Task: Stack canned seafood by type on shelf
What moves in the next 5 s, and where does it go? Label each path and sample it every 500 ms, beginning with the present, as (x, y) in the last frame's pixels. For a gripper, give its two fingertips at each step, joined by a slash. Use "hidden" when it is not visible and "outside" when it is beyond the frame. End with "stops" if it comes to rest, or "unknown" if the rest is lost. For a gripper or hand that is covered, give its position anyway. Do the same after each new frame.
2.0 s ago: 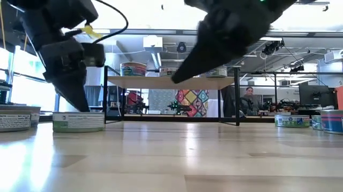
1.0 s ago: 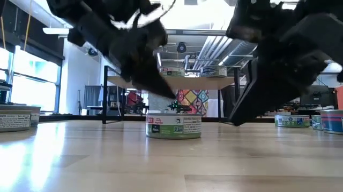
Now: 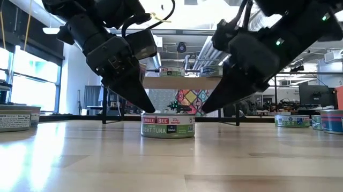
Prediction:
green Bumble Bee tuna can: (168, 126) (168, 126) (168, 126) (166, 126) (163, 125) (163, 125) (159, 125) (159, 125) (161, 126) (164, 126) (161, 125)
robot's left gripper: (152, 113)/(152, 113) (167, 104)/(167, 104) (168, 115)/(168, 115) (168, 90)/(168, 90) (123, 117)/(123, 117) (141, 131)/(141, 131) (137, 131)/(137, 131) (121, 127)/(121, 127) (131, 124)/(131, 124) (135, 130)/(135, 130) (134, 132)/(134, 132)
robot's right gripper: (203, 111)/(204, 111) (200, 98)/(201, 101) (191, 94)/(191, 97) (202, 128)/(199, 125) (182, 134)/(184, 128) (168, 131)/(173, 125) (166, 133)/(172, 128) (180, 136)/(183, 132) (192, 133)/(193, 129) (171, 135)/(175, 132) (168, 129)/(173, 128)

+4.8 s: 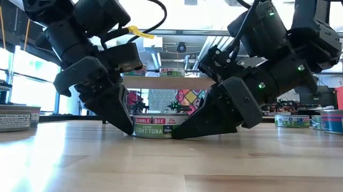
green Bumble Bee tuna can: (161, 126) (161, 124) (163, 123) (165, 126) (163, 126) (161, 126) (151, 126) (151, 125) (148, 126) (145, 126) (140, 121)
robot's left gripper: (137, 133)/(137, 133) (119, 131)/(119, 131) (120, 130)/(120, 130) (113, 130)/(113, 130) (112, 106)/(112, 106) (117, 123)/(117, 123) (128, 129)/(128, 129) (119, 129)/(119, 129) (108, 123)/(108, 123) (120, 129)/(120, 129) (121, 132)/(121, 132)
robot's right gripper: (168, 130)/(172, 127) (172, 132)/(179, 131) (175, 136)/(181, 136) (181, 136)/(185, 133) (189, 130)/(190, 127) (173, 126)/(178, 123) (151, 128)/(161, 123) (160, 126)/(167, 123) (168, 121)/(174, 119) (151, 129)/(160, 124) (139, 112)/(147, 112)

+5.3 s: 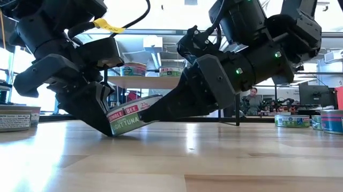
green Bumble Bee tuna can: (136, 115) (140, 125) (138, 126) (139, 126) (139, 126) (140, 126) (141, 125) (141, 125) (142, 125) (141, 125) (138, 124)
robot's left gripper: (121, 130)/(121, 130) (115, 126)/(115, 126) (99, 125)/(99, 125) (108, 117)/(108, 117) (142, 108)/(142, 108) (140, 118)/(140, 118) (141, 117)/(141, 117) (138, 100)/(138, 100) (126, 91)/(118, 95) (125, 113)/(118, 117) (119, 115)/(119, 115)
robot's right gripper: (142, 116)/(149, 116) (149, 130)/(156, 125) (154, 132)/(160, 127) (176, 110)/(176, 106) (169, 98)/(167, 99) (167, 101)/(164, 97) (150, 114)/(146, 105) (145, 117)/(145, 117) (142, 114)/(142, 114) (141, 113)/(141, 113) (144, 84)/(144, 84)

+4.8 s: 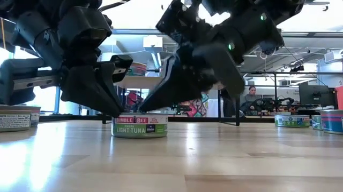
green Bumble Bee tuna can: (139, 125) (135, 123) (138, 119) (140, 114) (139, 111) (138, 108) (143, 100) (151, 45) (167, 47) (173, 62) (173, 66)
robot's left gripper: (119, 116)/(119, 117) (121, 110)/(121, 110) (130, 94)/(130, 94) (136, 94)/(136, 94) (141, 90)/(141, 90) (143, 86)/(143, 86) (125, 56)/(125, 56) (88, 52)/(88, 52) (84, 53)/(84, 53) (81, 56)/(81, 56) (80, 57)/(80, 57)
robot's right gripper: (141, 108)/(141, 108) (158, 84)/(155, 83) (169, 109)/(159, 97) (158, 126)/(154, 106) (150, 118)/(148, 99) (143, 108)/(145, 98) (149, 105)/(150, 96) (157, 34)/(159, 27) (167, 39)/(168, 34) (174, 59)/(174, 55) (174, 65)/(174, 61)

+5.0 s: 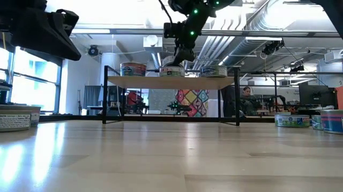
robot's left gripper: (80, 57)/(80, 57) (80, 58)/(80, 58) (80, 58)/(80, 58) (79, 57)/(79, 57) (79, 58)/(79, 58) (70, 80)/(70, 80) (33, 99)/(35, 102) (33, 102)/(36, 105) (38, 105)/(40, 108) (36, 102)/(39, 105) (39, 98)/(42, 98)
robot's right gripper: (174, 65)/(174, 61) (176, 69)/(175, 62) (177, 68)/(177, 61) (178, 65)/(179, 58) (168, 41)/(170, 40) (151, 50)/(153, 53) (154, 46)/(159, 51) (155, 49)/(160, 53) (156, 50)/(160, 54) stops

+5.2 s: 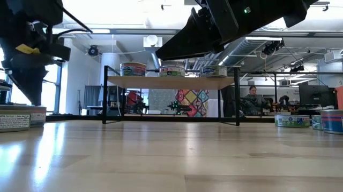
red and blue seafood can: (23, 116) (27, 116) (51, 115) (75, 110) (80, 109) (80, 109) (92, 108) (124, 108) (136, 73) (149, 38) (154, 25)
robot's left gripper: (35, 103)/(38, 104) (33, 108)/(33, 108) (49, 105)/(49, 105) (82, 90)/(82, 90) (83, 89)/(83, 89) (83, 89)/(83, 89) (85, 84)/(85, 84) (76, 51)/(76, 51) (99, 21)/(94, 20) (138, 11)/(131, 15) (152, 20)/(148, 23)
robot's right gripper: (158, 54)/(161, 57) (158, 54)/(162, 57) (157, 55)/(161, 58) (153, 51)/(152, 51) (106, 91)/(110, 74) (83, 116)/(85, 90) (82, 115)/(86, 103) (121, 104)/(124, 95) (164, 27)/(163, 29) (162, 16)/(162, 20) (162, 16)/(162, 20)

